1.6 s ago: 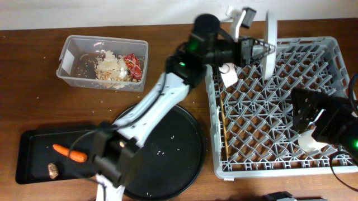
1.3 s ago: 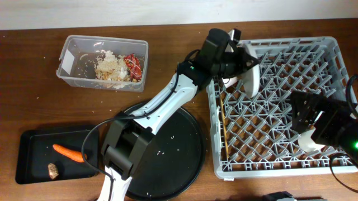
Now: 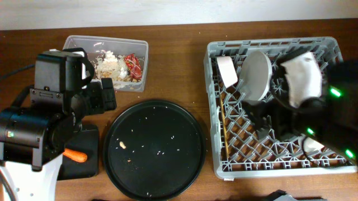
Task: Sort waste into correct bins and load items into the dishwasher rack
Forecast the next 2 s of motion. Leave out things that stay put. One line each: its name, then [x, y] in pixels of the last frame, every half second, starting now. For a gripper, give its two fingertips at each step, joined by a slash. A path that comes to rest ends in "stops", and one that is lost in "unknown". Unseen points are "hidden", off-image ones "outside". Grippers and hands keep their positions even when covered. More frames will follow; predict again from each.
robot's left gripper: [67, 93]/[107, 88] [66, 93]/[107, 88] [66, 93]/[107, 88] [68, 94]/[109, 95] [93, 123]/[125, 125]
robot's right gripper: [242, 104]/[281, 86] [242, 128]/[272, 113] [235, 130]/[263, 118] stops

